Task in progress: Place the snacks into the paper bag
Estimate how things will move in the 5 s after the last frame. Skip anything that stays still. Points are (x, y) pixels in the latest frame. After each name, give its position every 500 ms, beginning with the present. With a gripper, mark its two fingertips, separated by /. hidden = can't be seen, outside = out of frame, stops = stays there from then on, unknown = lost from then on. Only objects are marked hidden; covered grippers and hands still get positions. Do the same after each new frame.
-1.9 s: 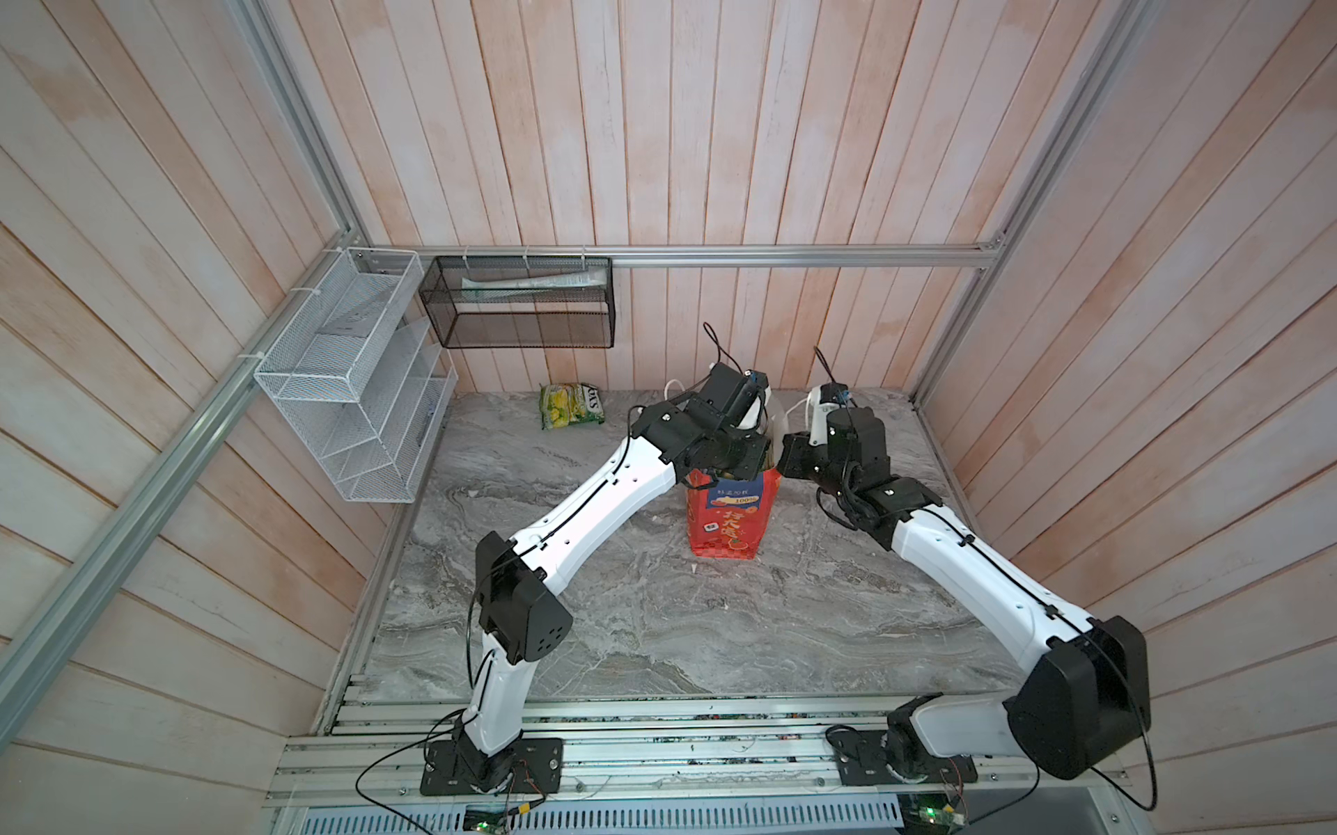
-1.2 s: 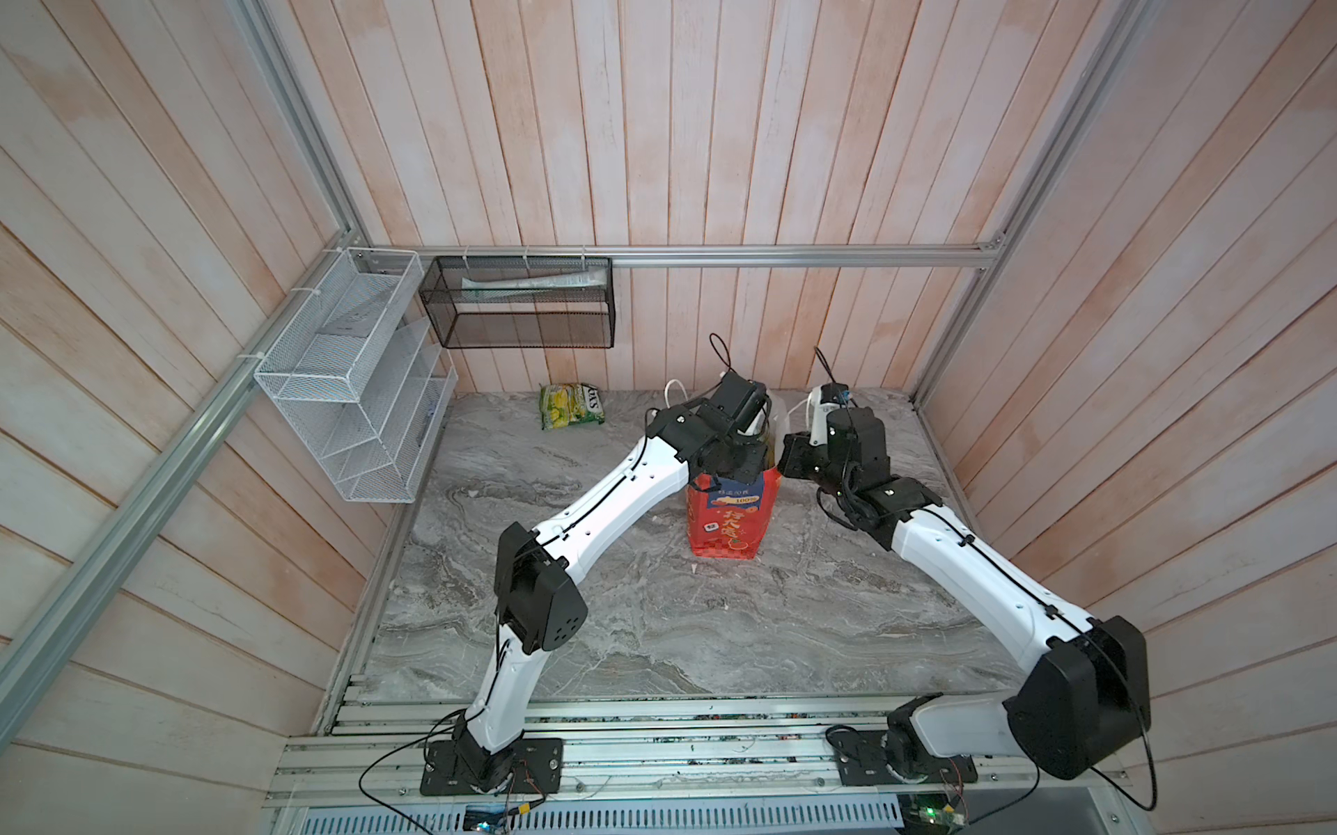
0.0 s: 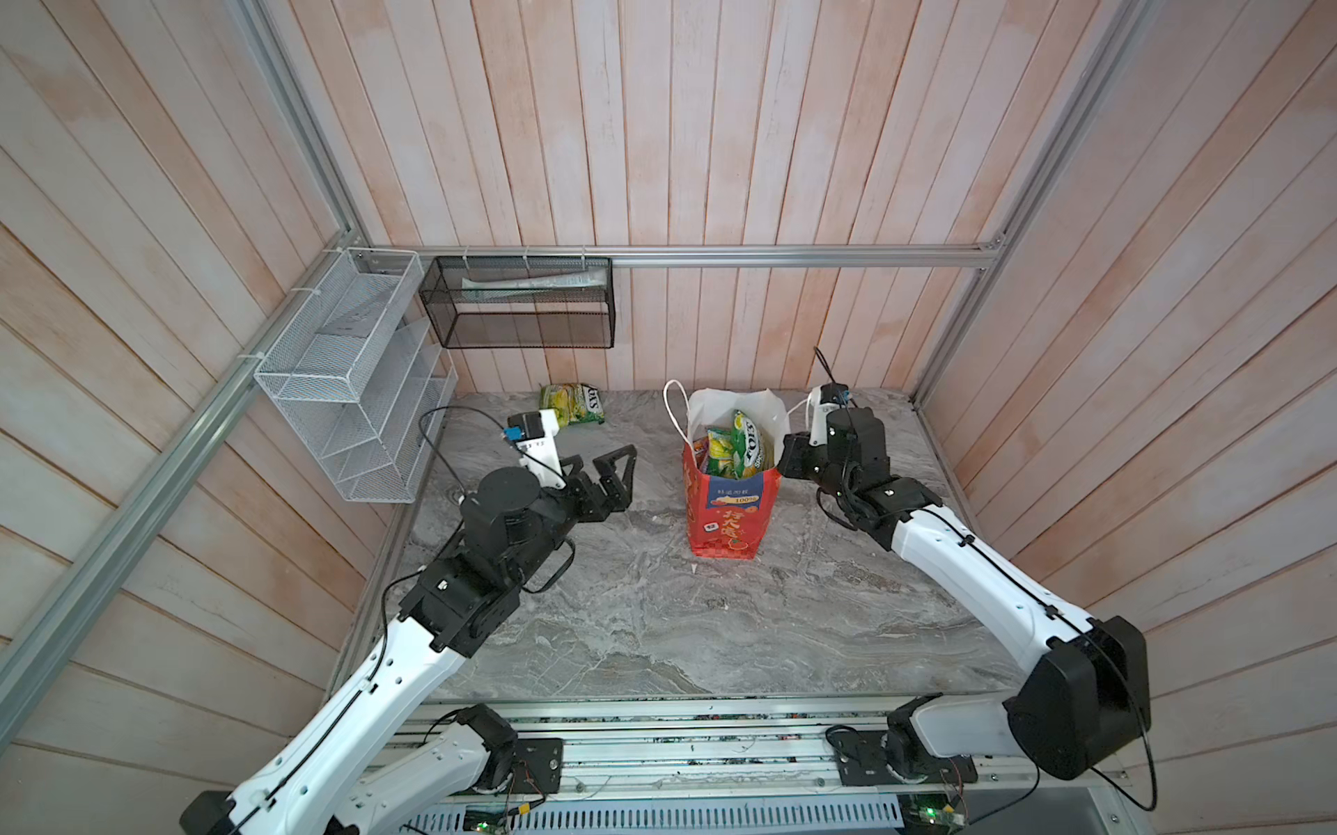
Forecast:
yellow-green snack packet: (572, 405) (572, 405) (572, 405) (572, 405) (573, 406) (578, 416) (582, 425) (585, 412) (632, 370) (717, 415) (734, 429)
robot's left gripper: (586, 457)/(638, 450) (552, 501)/(585, 470) (556, 456)/(579, 426) (556, 446)/(577, 419) (561, 427)/(575, 403) (568, 416)/(575, 399) (581, 423)/(582, 419) (582, 420)/(583, 415) (615, 383)/(620, 380) (722, 428)/(729, 428) (726, 434)/(733, 435)

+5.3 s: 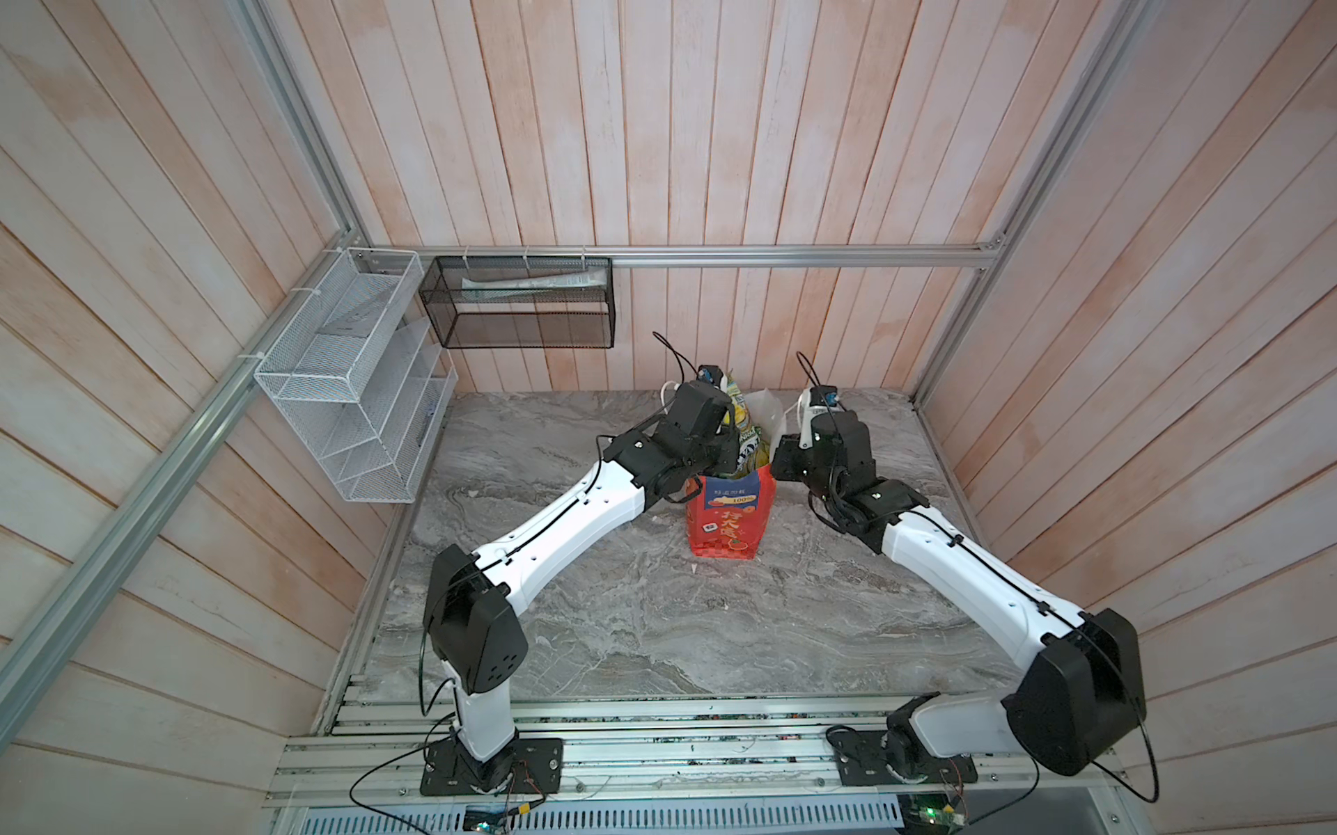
robot's left gripper: (722, 436)/(729, 437) (733, 447)/(740, 449) (734, 430)/(760, 436) (726, 421)/(754, 427) (735, 437)/(761, 443) (750, 449)/(777, 455) (646, 439)/(697, 439) (649, 432)/(692, 427) (640, 408)/(667, 402) (674, 379)/(675, 378) (641, 405)/(679, 396)
robot's right gripper: (782, 439)/(783, 439) (781, 439)/(783, 439) (782, 439)/(783, 439) (782, 439)/(783, 439) (783, 439)/(784, 439) (783, 440)/(784, 440) (779, 439)/(792, 440) (787, 426)/(813, 428) (789, 401)/(795, 401) stops

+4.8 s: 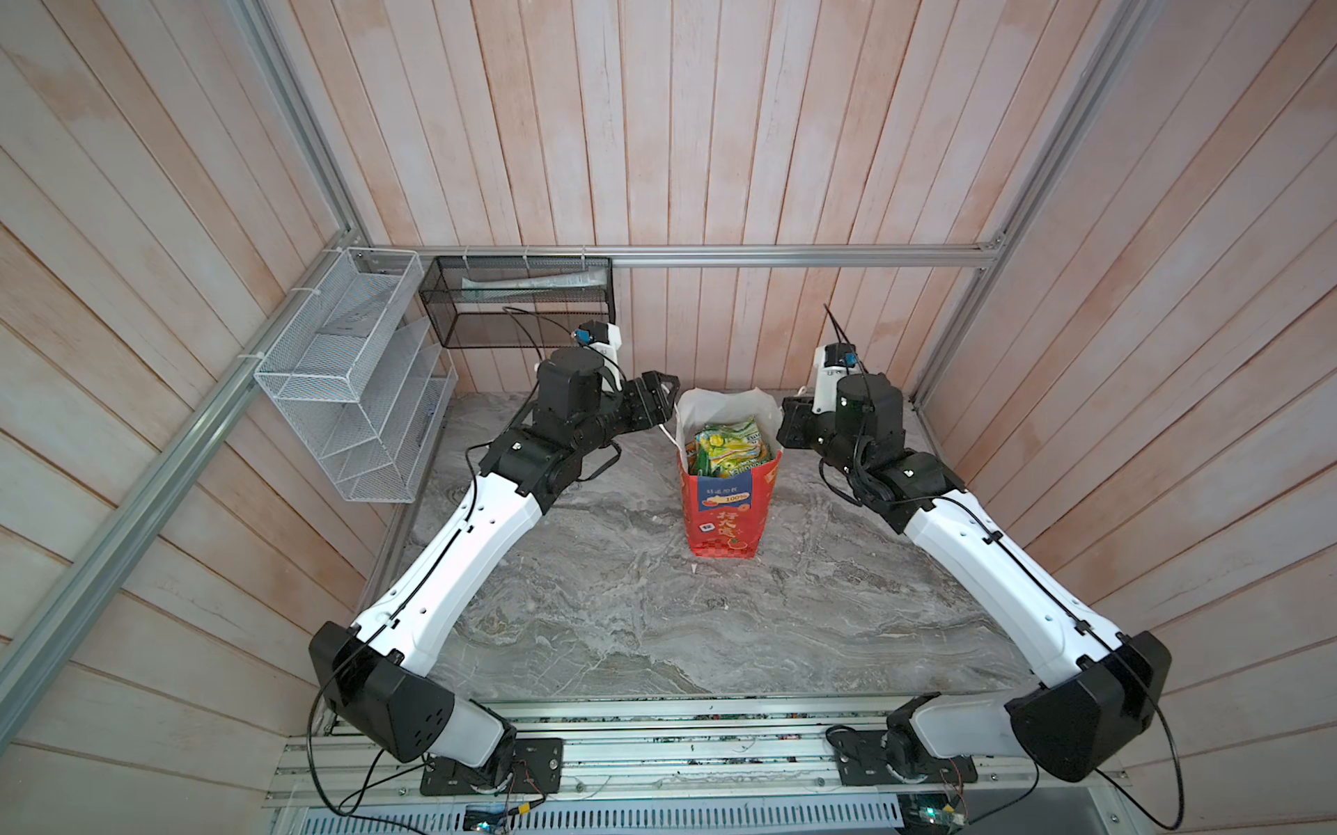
red paper bag: (727, 472) (729, 472) (723, 474) (716, 490) (710, 505) (710, 515) (710, 526) stops
yellow-green snack packet: (729, 447) (733, 447) (733, 447) (723, 466) (714, 484) (714, 495) (714, 507) stops
robot's left gripper: (640, 391)/(678, 381) (651, 413)/(673, 407) (687, 393)/(688, 393) (665, 432)/(666, 432) (652, 469)/(653, 469) (648, 461)/(649, 461) (615, 454)/(659, 445) (544, 475)/(589, 453) (451, 534)/(486, 486) (442, 547)/(485, 509) (442, 538)/(491, 510)
robot's right gripper: (784, 400)/(786, 400) (789, 405)/(791, 405) (771, 405)/(772, 405) (757, 419)/(758, 419) (770, 453)/(772, 453) (770, 451)/(771, 451) (767, 441)/(802, 438) (814, 429)/(865, 434) (882, 442)/(935, 469) (883, 477)/(939, 498) (877, 517)/(931, 537)

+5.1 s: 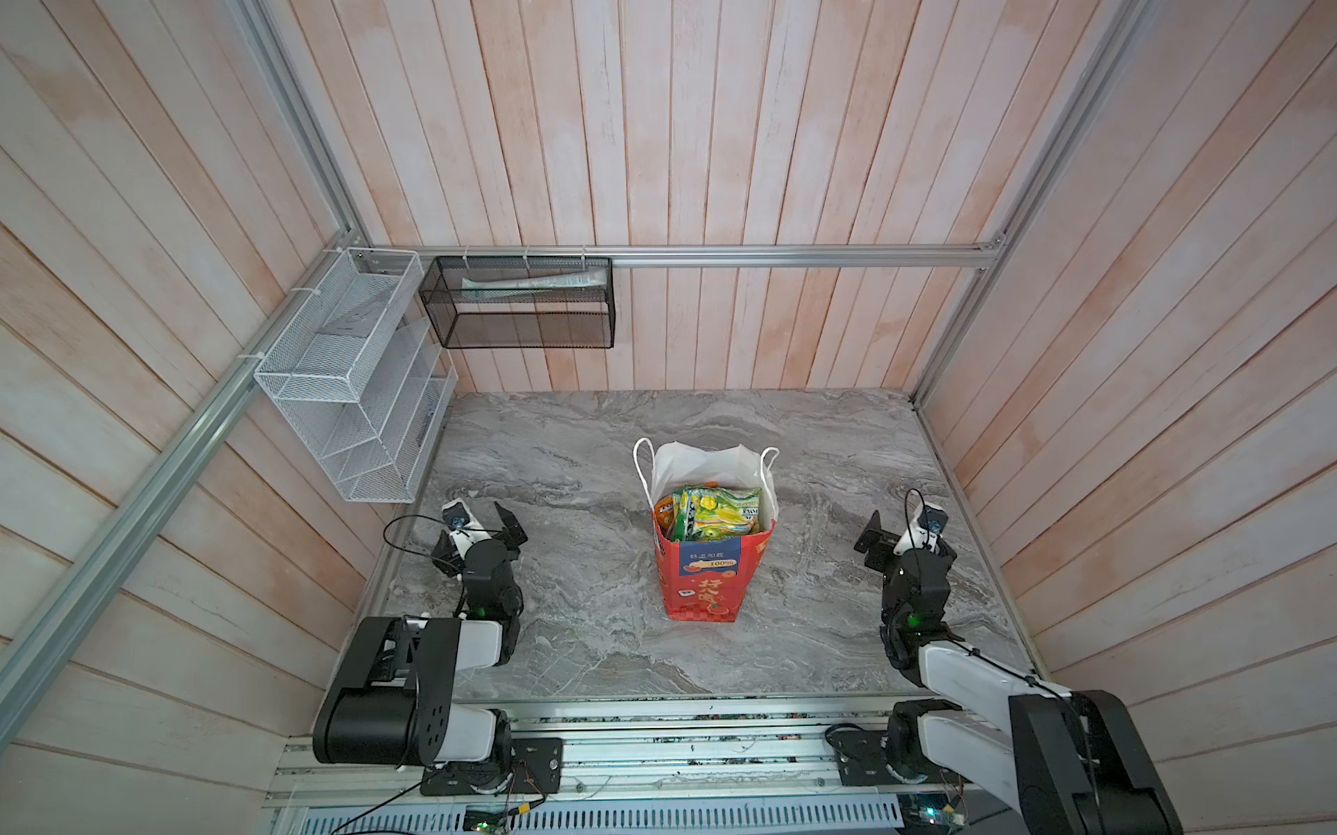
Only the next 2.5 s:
robot's left gripper: (445, 532)/(495, 506) (471, 508)/(523, 495) stops
robot's right gripper: (877, 514)/(931, 533) (859, 513)/(914, 521) (849, 516)/(903, 521) (856, 503)/(909, 509) stops

